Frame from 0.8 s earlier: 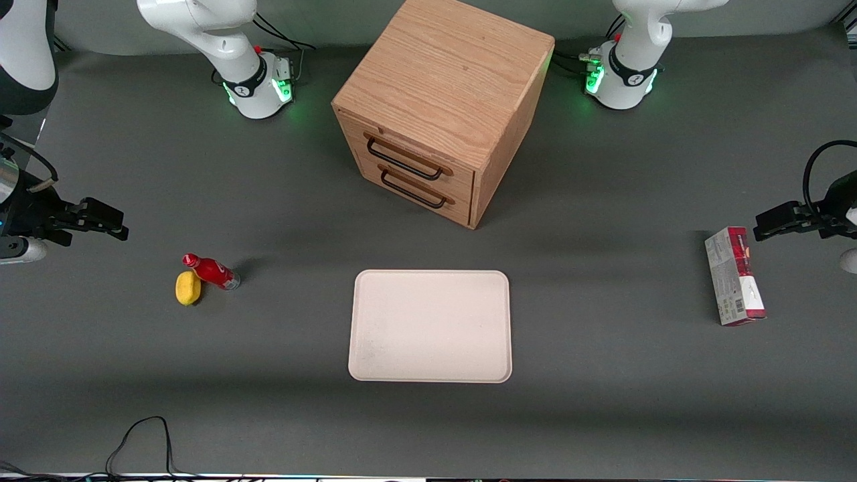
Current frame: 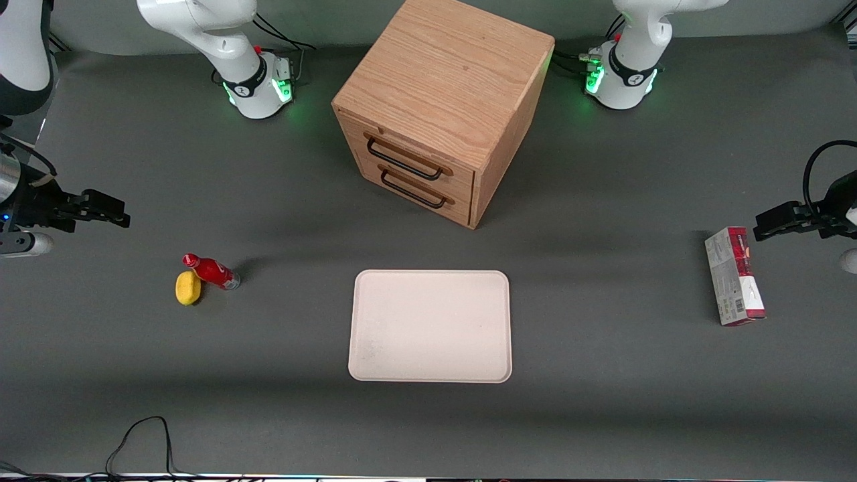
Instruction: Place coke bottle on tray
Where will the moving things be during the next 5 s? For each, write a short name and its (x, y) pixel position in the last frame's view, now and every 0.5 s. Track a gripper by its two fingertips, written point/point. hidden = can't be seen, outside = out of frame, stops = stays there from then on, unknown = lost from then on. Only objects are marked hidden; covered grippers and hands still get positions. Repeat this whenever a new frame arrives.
red coke bottle: (212, 272) (212, 272) (212, 272) (212, 272) (212, 272) (212, 272) (212, 272) (212, 272) (212, 273) (192, 270) (132, 237)
gripper: (77, 228)/(127, 223) (83, 203)/(130, 199) (120, 218)/(162, 214) (151, 239)/(191, 235) (165, 251)/(203, 247) (174, 259)/(211, 255) (177, 262)/(214, 258) (178, 264)/(213, 260) (192, 264)/(204, 263) (177, 265)/(190, 263) (99, 227)/(116, 225)

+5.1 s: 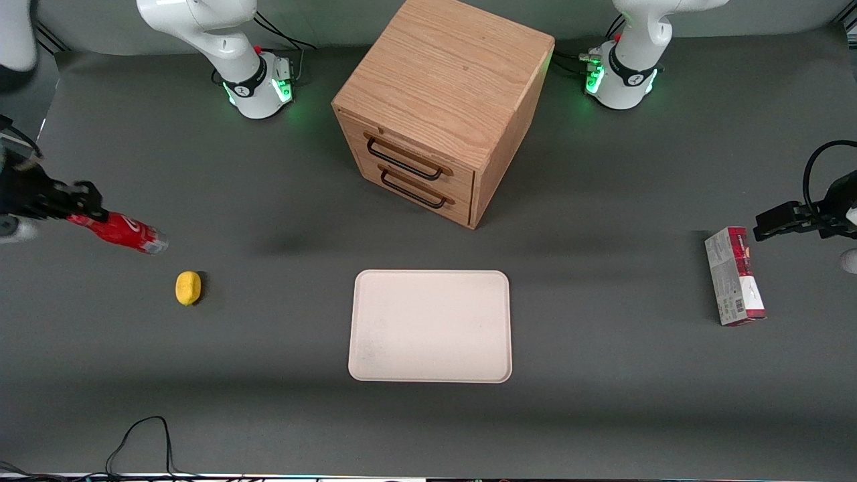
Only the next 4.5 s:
red coke bottle: (123, 232) (182, 264) (255, 288) (339, 289) (356, 318) (370, 341) stops
gripper: (89, 221)/(106, 219) (109, 241)/(128, 236) (235, 285)/(252, 277) (315, 276)/(331, 267) (350, 328)/(363, 320) (356, 340)/(369, 332) (347, 344)/(377, 326) (318, 330)/(362, 306) (232, 278)/(284, 258) (122, 245)/(175, 236)

